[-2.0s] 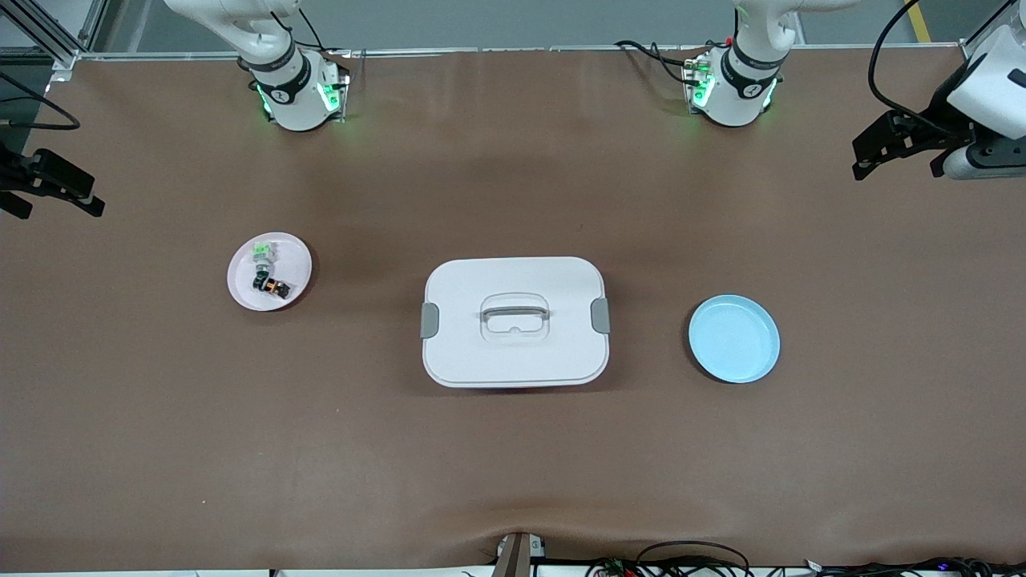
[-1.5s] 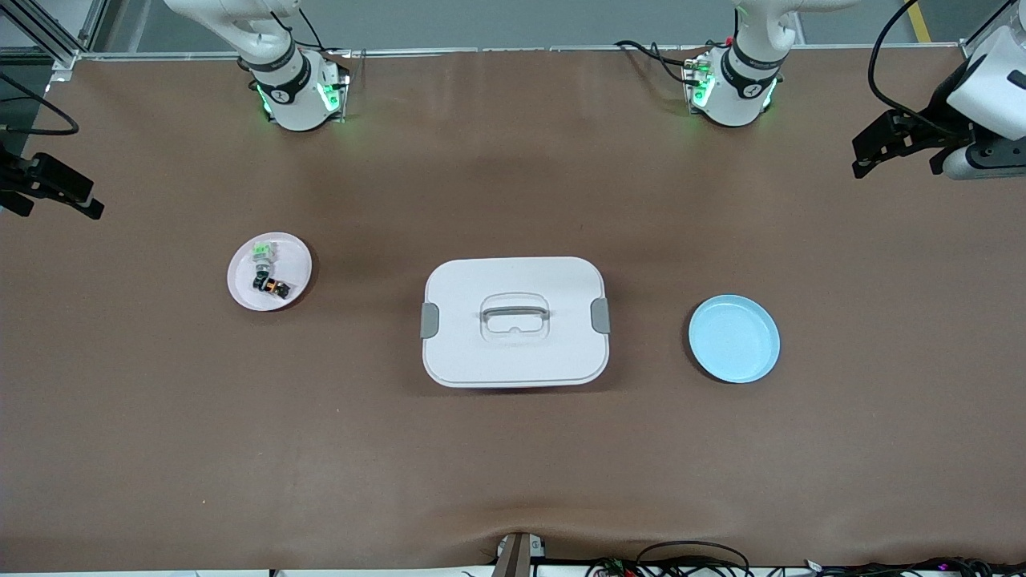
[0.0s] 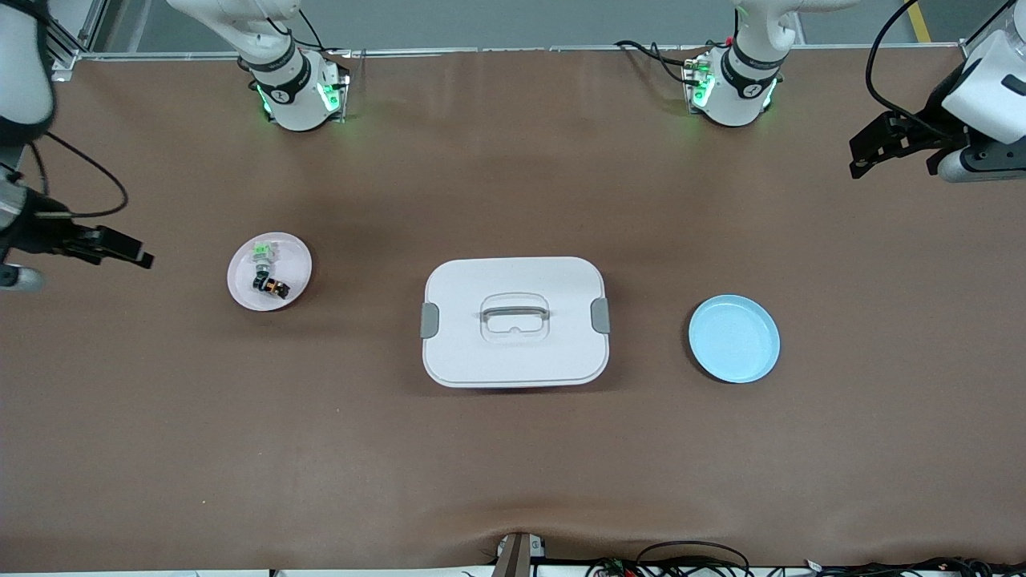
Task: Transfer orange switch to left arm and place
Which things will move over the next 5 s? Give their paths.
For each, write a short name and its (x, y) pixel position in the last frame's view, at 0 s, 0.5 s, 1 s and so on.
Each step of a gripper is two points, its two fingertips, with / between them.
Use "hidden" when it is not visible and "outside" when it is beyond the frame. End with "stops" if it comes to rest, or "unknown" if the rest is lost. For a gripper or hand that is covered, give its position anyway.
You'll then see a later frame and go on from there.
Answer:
orange and black switch: (271, 285) (271, 285) (271, 285) (271, 285) (271, 285) (269, 284) (267, 283) (264, 281) (290, 269) (361, 253) (431, 259)
robot's left gripper: (855, 173)/(925, 169) (855, 174)/(925, 170) (855, 173)/(926, 169) (857, 173)/(927, 169) (858, 172)/(929, 168) (855, 170)/(927, 167) (820, 165)/(888, 165) (696, 157)/(760, 156) (602, 170)/(659, 172) (528, 189)/(581, 194) (501, 193)/(554, 201)
robot's right gripper: (98, 259)/(145, 262) (170, 258)/(210, 266) (206, 273)/(244, 282) (235, 280)/(268, 295) (244, 280)/(276, 295) (253, 280)/(286, 294) (259, 283)/(284, 294) (255, 278)/(280, 289) (272, 253)/(291, 274) (368, 233)/(378, 265) (433, 229)/(435, 269)

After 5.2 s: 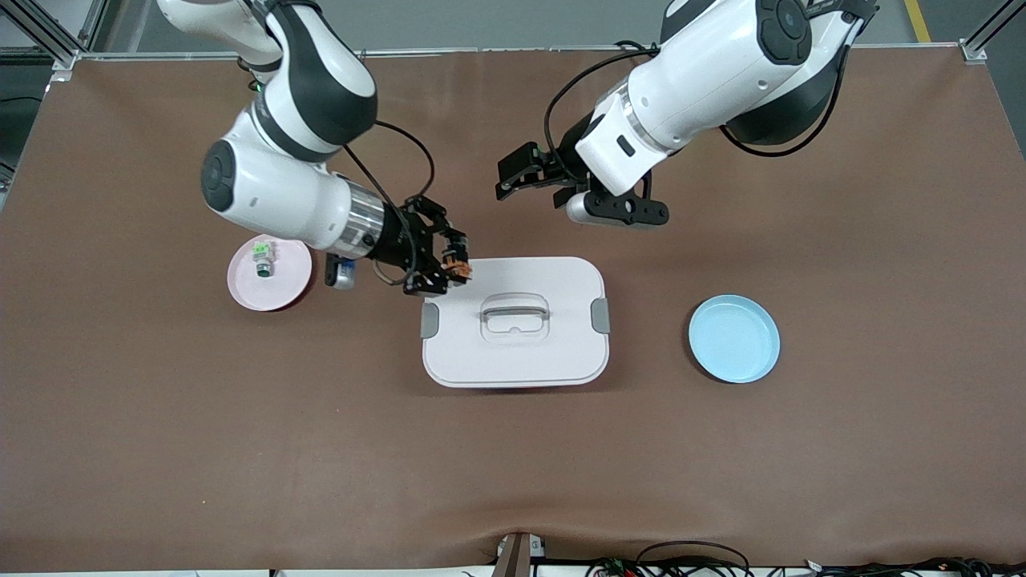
orange and black switch: (454, 268) (483, 264) (510, 258) (529, 253) (554, 260) (583, 270) (614, 281) (660, 300) (696, 316) hidden hidden
robot's left gripper: (499, 194)/(552, 202) (519, 225)/(567, 233) (522, 239)/(560, 244) (520, 239)/(557, 243) (521, 238)/(548, 242) (530, 241)/(549, 244) (587, 266)/(604, 271) (646, 283)/(665, 292) (694, 307)/(711, 322) (731, 320)/(742, 339) (743, 328)/(751, 346)
robot's right gripper: (462, 240)/(463, 280) (490, 250)/(487, 292) (523, 225)/(519, 269) (540, 220)/(535, 265) (557, 217)/(551, 264) (563, 220)/(557, 266) (557, 216)/(549, 278) (507, 235)/(525, 286) (371, 275)/(416, 301) (231, 304)/(289, 307) (128, 294)/(189, 295)

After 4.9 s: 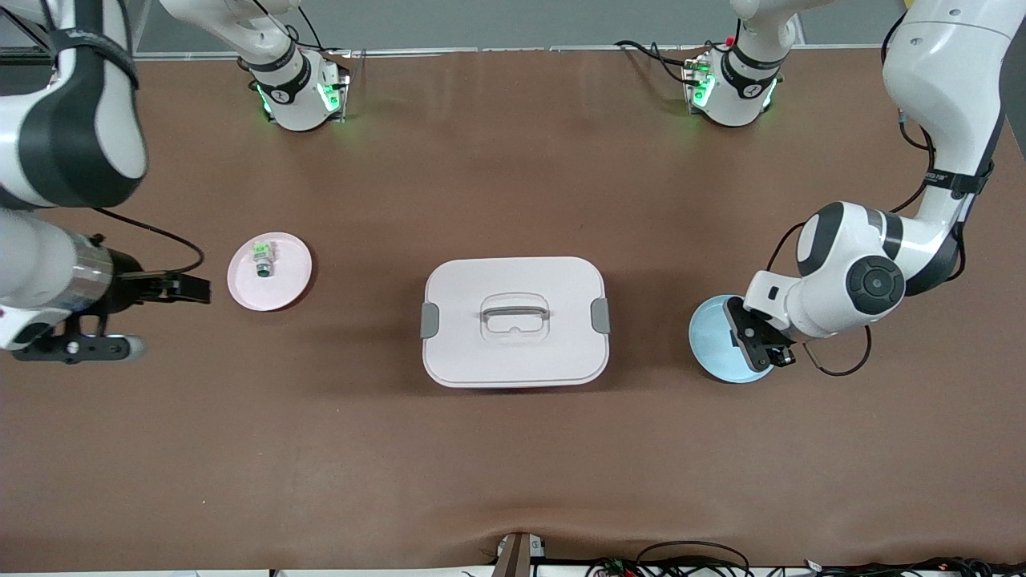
robot's left gripper: (744, 328)/(752, 346) (739, 328)/(743, 345) (738, 329)/(739, 346) (737, 326)/(738, 348) (743, 322)/(750, 363) (741, 324)/(769, 365) (741, 308)/(790, 335) (773, 297)/(835, 306) (806, 284)/(873, 282) (827, 250)/(897, 245) (853, 198)/(926, 200)
robot's right gripper: (143, 297)/(204, 296) (97, 284)/(158, 288) (89, 283)/(151, 288) (47, 260)/(114, 266) (24, 244)/(92, 254) (34, 225)/(101, 234) (47, 213)/(113, 219) (40, 213)/(108, 213) (29, 206)/(98, 206) (32, 207)/(101, 206) (39, 206)/(106, 206)

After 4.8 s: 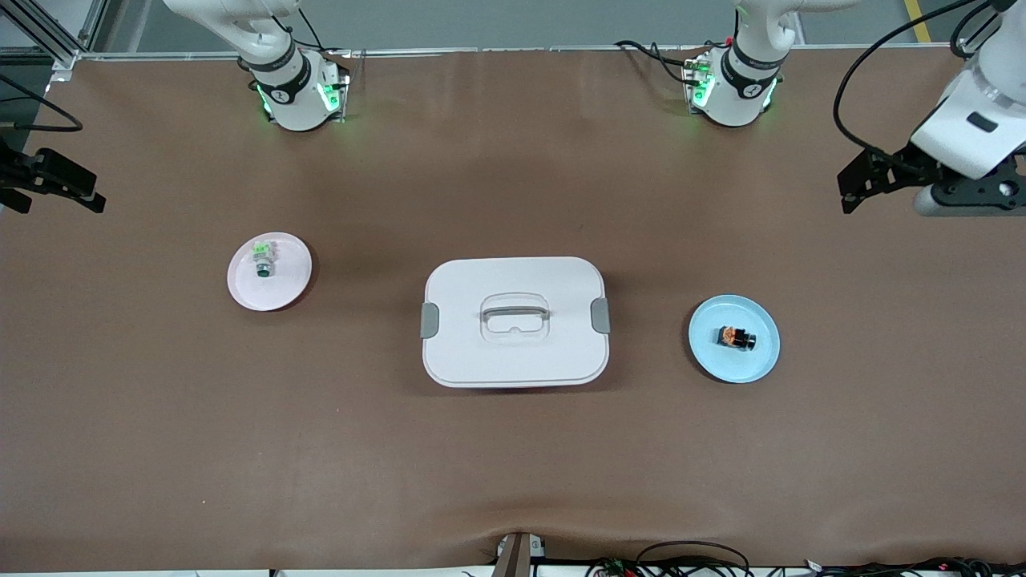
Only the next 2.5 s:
robot's left gripper: (847, 208)/(921, 208) (859, 186)/(931, 189) (858, 181)/(930, 184) (859, 181)/(931, 183) (856, 186)/(924, 179) (853, 191)/(919, 182)

